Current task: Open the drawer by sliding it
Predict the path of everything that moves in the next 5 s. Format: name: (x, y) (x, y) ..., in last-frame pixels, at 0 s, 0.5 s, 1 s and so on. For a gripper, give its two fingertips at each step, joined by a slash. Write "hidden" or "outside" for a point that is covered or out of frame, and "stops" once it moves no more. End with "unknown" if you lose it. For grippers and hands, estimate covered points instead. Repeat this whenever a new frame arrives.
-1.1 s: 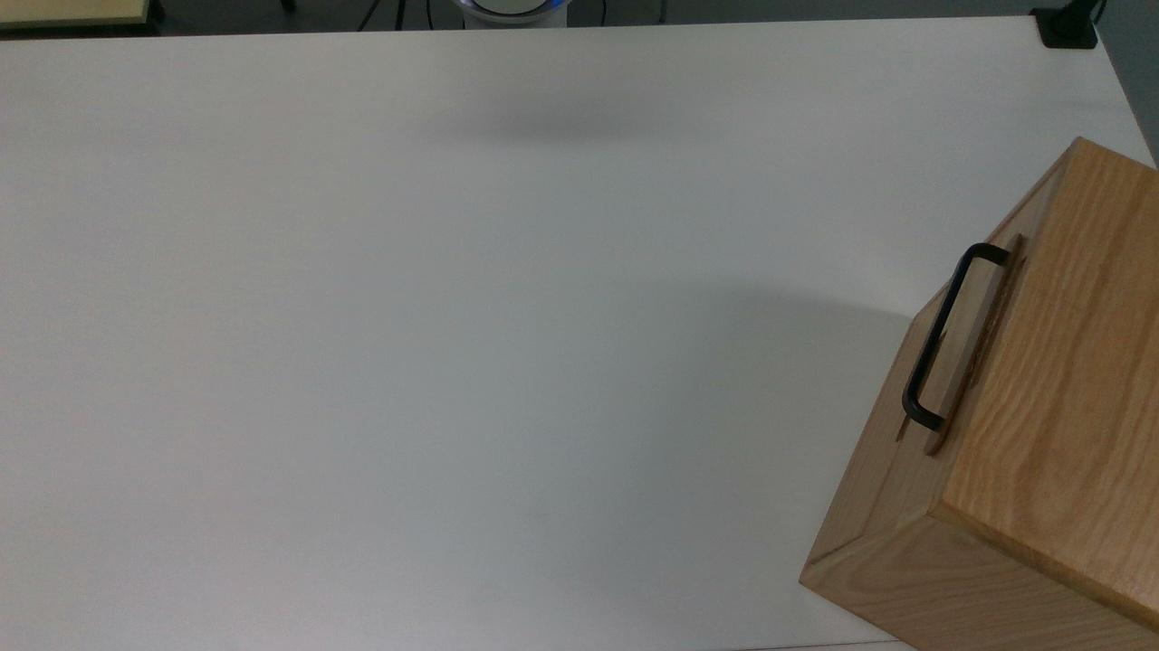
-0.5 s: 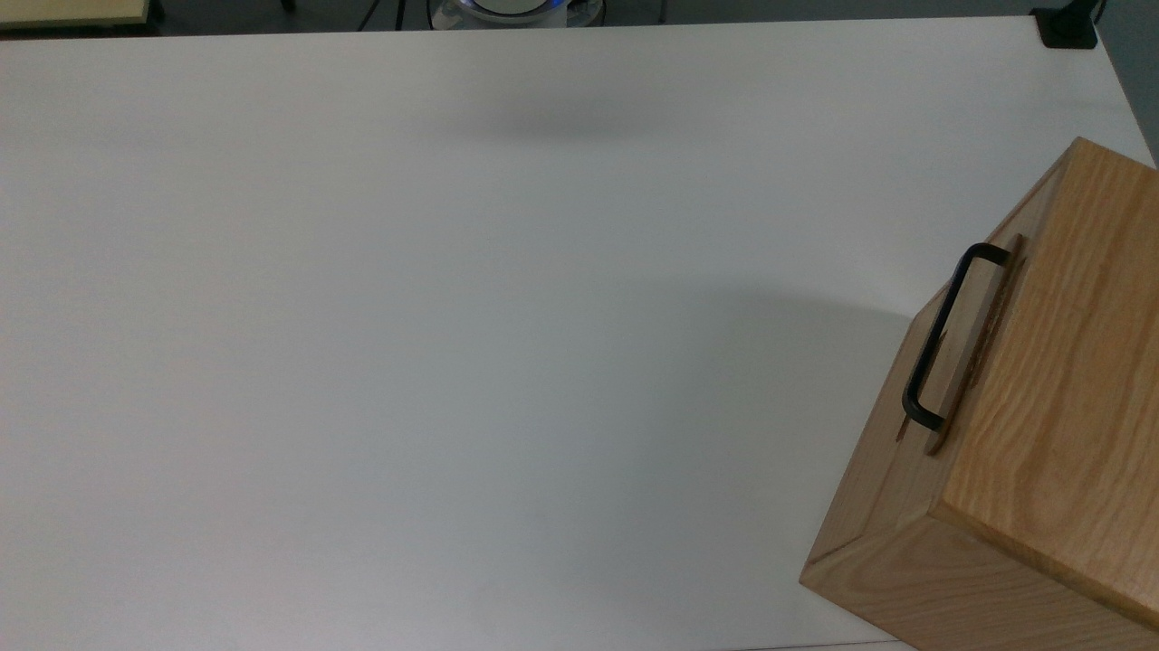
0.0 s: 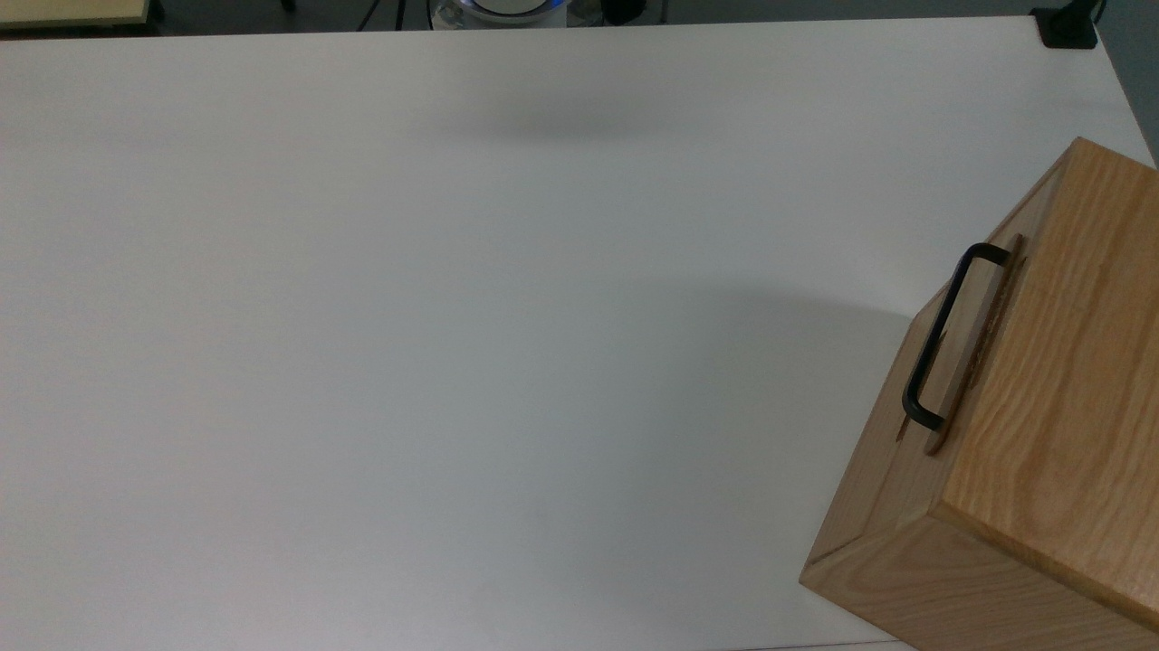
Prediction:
wooden drawer with black handle: (1119, 412) (1119, 412) (1119, 412) (1119, 412) (1119, 412) (1119, 412) (1119, 412) (1119, 412) (1119, 412) (1089, 400) (1017, 371)
gripper: outside outside outside (583, 81)/(681, 78) (761, 234)/(857, 246) (906, 293)/(970, 295) (937, 325)/(964, 326) (946, 343)/(963, 344) (944, 343)/(961, 343) (921, 333)/(938, 333) (836, 298)/(853, 299)

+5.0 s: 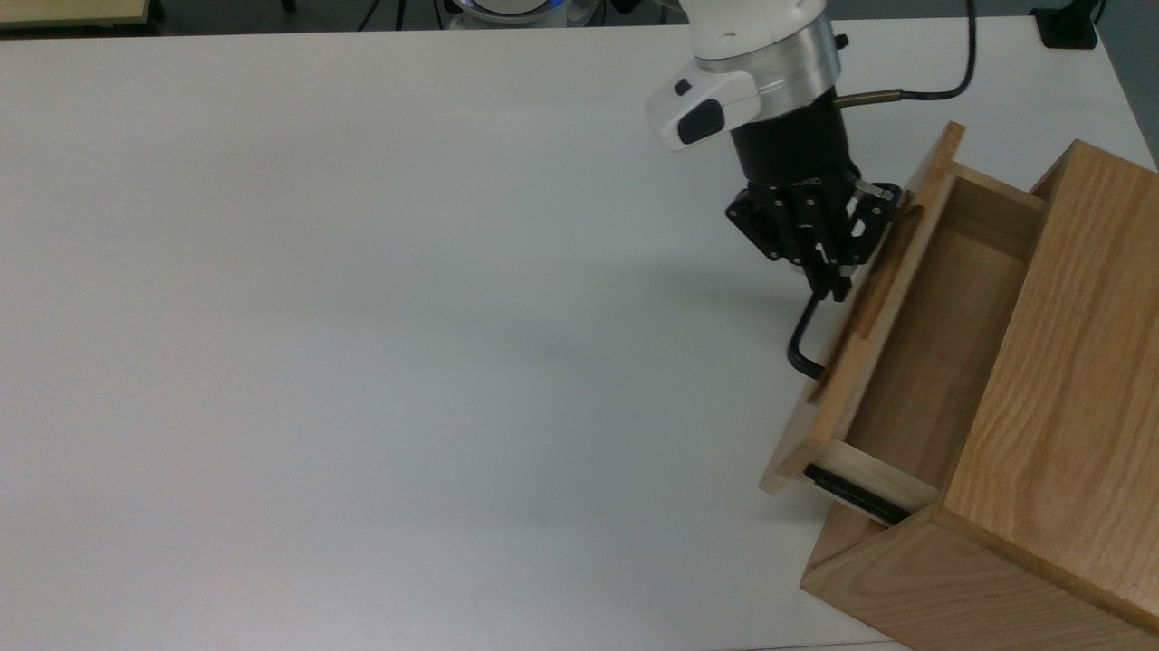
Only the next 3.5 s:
wooden drawer with black handle: (1012, 369) (936, 344) (851, 308) (816, 294) (798, 289) stops
gripper: (830, 296)/(847, 297) (751, 273)/(767, 273) (656, 233)/(671, 233) (618, 215)/(634, 215) (593, 214)/(611, 214) (519, 155)/(609, 152) (415, 10)/(518, 13) outside

